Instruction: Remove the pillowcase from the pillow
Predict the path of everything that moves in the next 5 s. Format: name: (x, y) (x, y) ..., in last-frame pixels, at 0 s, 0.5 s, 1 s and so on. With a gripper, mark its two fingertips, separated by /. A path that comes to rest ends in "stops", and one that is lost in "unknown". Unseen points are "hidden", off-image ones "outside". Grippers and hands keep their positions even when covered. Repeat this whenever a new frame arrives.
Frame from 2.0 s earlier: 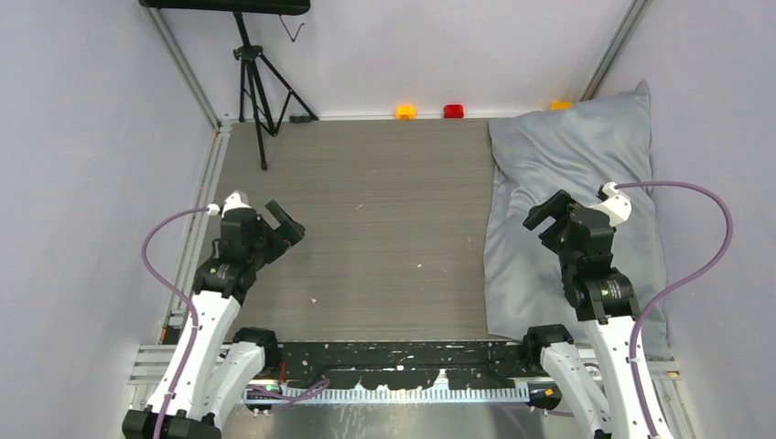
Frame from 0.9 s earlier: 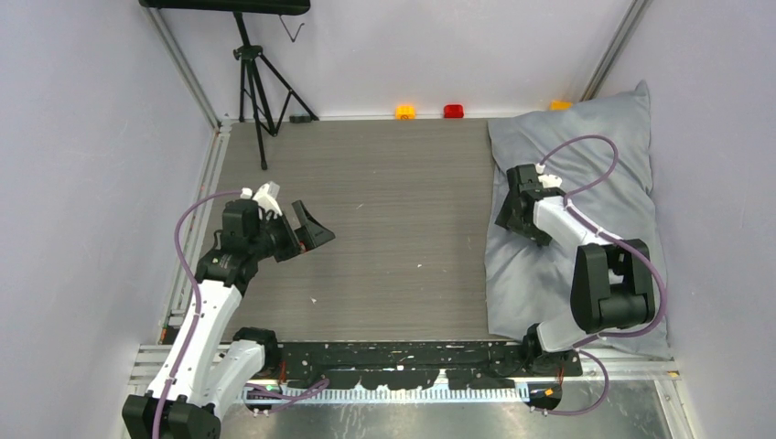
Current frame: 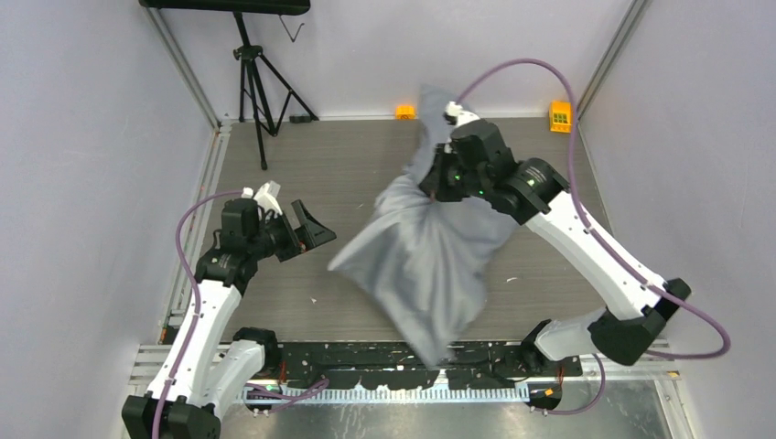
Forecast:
grey pillowcase: (426, 240) (451, 223) (424, 233) (423, 233) (424, 231) (430, 219) (422, 220) (412, 219) (410, 221) (411, 219) (404, 207)
robot's left gripper: (311, 245)/(334, 234) (304, 234)/(328, 226) (312, 238)/(334, 227) (344, 261)/(367, 250) (348, 269)/(372, 257) (345, 249)/(369, 245) (368, 254)/(392, 267) (388, 264)/(405, 276) (393, 266)/(394, 266) (396, 227)/(396, 227) (383, 192)/(384, 192)
robot's right gripper: (423, 187)/(424, 187) (476, 175)/(495, 187) (494, 196)/(526, 213) (487, 232)/(517, 250) (485, 261)/(485, 261) (476, 196)/(477, 196) (451, 194)/(451, 194) (443, 194)/(444, 194) (458, 207)/(476, 213) (467, 231)/(494, 239) (436, 268)/(457, 274)

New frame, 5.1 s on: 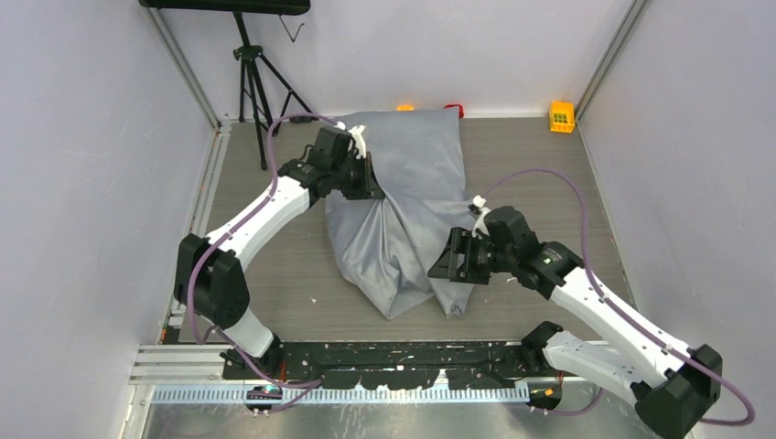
robot's left gripper: (384, 195)/(384, 195) (367, 201)/(368, 201) (368, 204)/(369, 204) (365, 207)/(366, 207) (345, 222)/(355, 224) (365, 254)/(391, 277) (388, 277)/(410, 304) (387, 275)/(388, 276) (368, 227)/(369, 227) (351, 233)/(352, 233) (356, 232)/(356, 232)
robot's right gripper: (430, 273)/(450, 277) (415, 285)/(446, 278) (412, 278)/(437, 270) (438, 255)/(438, 255) (482, 217)/(482, 217) (454, 213)/(454, 213) (448, 215)/(448, 215) (459, 231)/(459, 231) (470, 209)/(470, 209) (447, 209)/(470, 210) (410, 271)/(412, 270)

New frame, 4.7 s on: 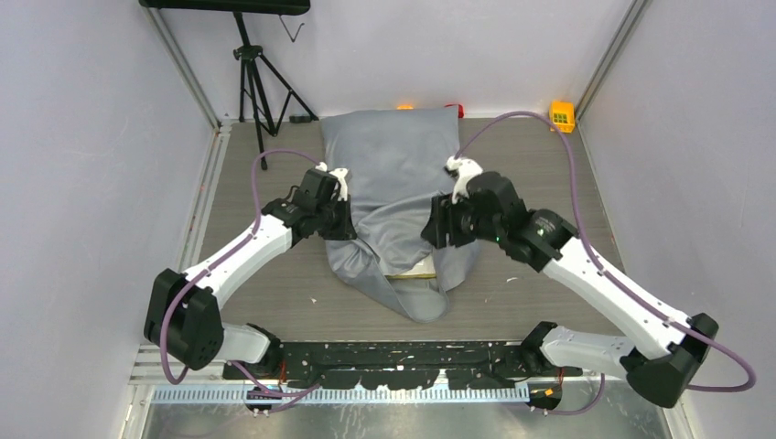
robot's left gripper: (354, 235)/(355, 235) (356, 230)/(356, 230) (355, 226)/(356, 226) (344, 228)/(344, 228) (331, 227)/(362, 234) (361, 228)/(391, 242) (364, 223)/(395, 239) (349, 228)/(350, 228) (355, 222)/(356, 222) stops
robot's right gripper: (424, 233)/(442, 227) (408, 279)/(409, 278) (373, 262)/(379, 259) (400, 204)/(417, 204) (410, 214)/(439, 214) (407, 218)/(436, 218) (397, 212)/(425, 214) (405, 212)/(431, 213) (383, 257)/(399, 245) (386, 270)/(407, 247) (382, 256)/(400, 230)

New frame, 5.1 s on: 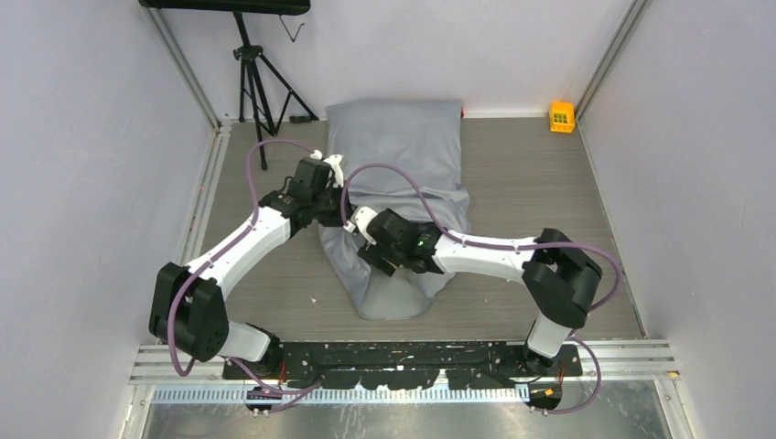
grey pillowcase: (394, 204) (401, 204) (408, 200) (410, 205) (418, 217) (418, 222) (410, 208) (405, 208) (400, 212) stops
white and yellow pillow: hidden (399, 194) (401, 190) (401, 194) (408, 204) (411, 209) (406, 199) (399, 199) (396, 202) stops
robot's left gripper: (355, 220)/(356, 220) (339, 221)/(340, 221) (341, 213)/(343, 212) (342, 215)/(359, 216) (340, 231)/(345, 231) (340, 247)/(345, 245) (315, 219)/(332, 212) (333, 244)/(344, 221) (348, 239)/(362, 216) (360, 228)/(361, 226) (356, 230)/(357, 229)
robot's right gripper: (384, 260)/(400, 234) (396, 243)/(397, 242) (428, 232)/(429, 231) (425, 228)/(426, 227) (428, 228)/(430, 227) (436, 215)/(437, 214) (423, 215)/(424, 215) (390, 222)/(391, 221) (379, 231)/(381, 230) (380, 246)/(383, 245) (388, 247)/(407, 238)

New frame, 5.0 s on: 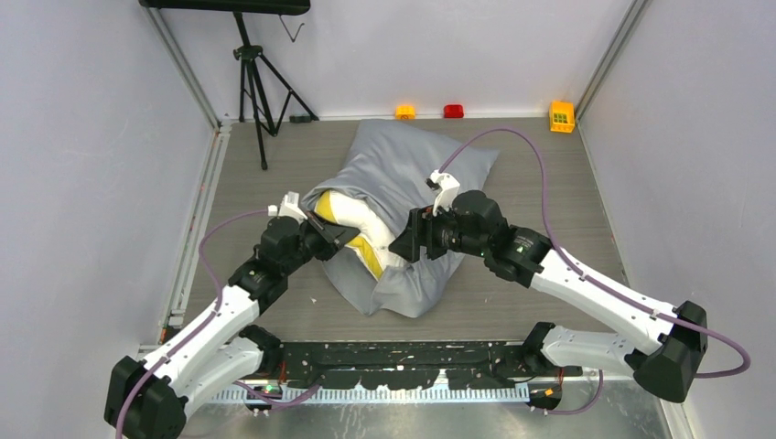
grey pillowcase: (399, 212) (397, 212) (389, 206) (386, 200) (386, 199) (388, 194) (384, 189) (388, 190) (393, 192) (399, 194) (399, 196)
white and yellow pillow: (396, 205) (395, 205) (386, 199) (381, 195) (382, 193) (383, 189) (379, 186) (383, 187) (388, 188) (394, 189) (394, 191)
robot's left gripper: (355, 231)/(356, 230) (352, 232)/(353, 231) (338, 215)/(339, 214) (329, 200)/(330, 199) (334, 200)/(335, 198) (335, 189)/(336, 188) (335, 188)/(336, 186) (347, 186)/(348, 185) (364, 196)/(365, 195) (367, 199)/(368, 198) (369, 207)/(371, 206)
robot's right gripper: (391, 247)/(410, 239) (405, 261)/(423, 256) (429, 274)/(429, 274) (429, 272)/(429, 272) (386, 299)/(386, 299) (412, 289)/(412, 289) (423, 273)/(431, 273) (418, 250)/(438, 245) (381, 224)/(405, 214) (378, 224)/(408, 214) (367, 224)/(398, 217)

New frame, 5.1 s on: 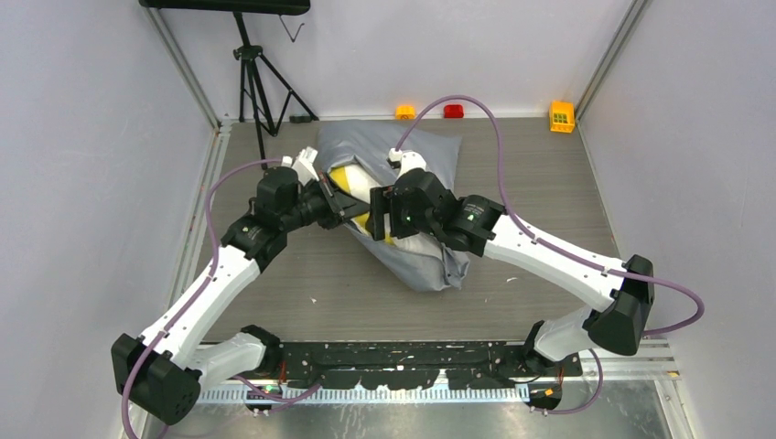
grey pillowcase: (399, 196) (399, 197) (398, 195) (398, 196) (402, 202) (412, 211) (406, 207) (404, 202) (387, 198) (383, 200) (390, 196)
white and yellow pillow: (394, 192) (394, 193) (394, 194) (395, 200) (401, 205) (414, 207) (402, 205) (396, 201) (377, 201) (372, 204) (371, 204)
robot's left gripper: (370, 208)/(371, 208) (364, 220)/(376, 213) (372, 247)/(379, 244) (385, 274)/(400, 269) (380, 283)/(396, 277) (366, 257)/(383, 253) (375, 254)/(395, 248) (378, 252)/(405, 241) (369, 238)/(371, 237) stops
robot's right gripper: (367, 226)/(396, 219) (384, 221)/(386, 220) (388, 212)/(390, 212) (386, 206)/(388, 206) (403, 186)/(404, 187) (422, 184)/(423, 185) (388, 193)/(390, 193) (374, 195)/(376, 195) (378, 198)/(406, 198) (383, 221)/(412, 214) (429, 205)/(429, 205)

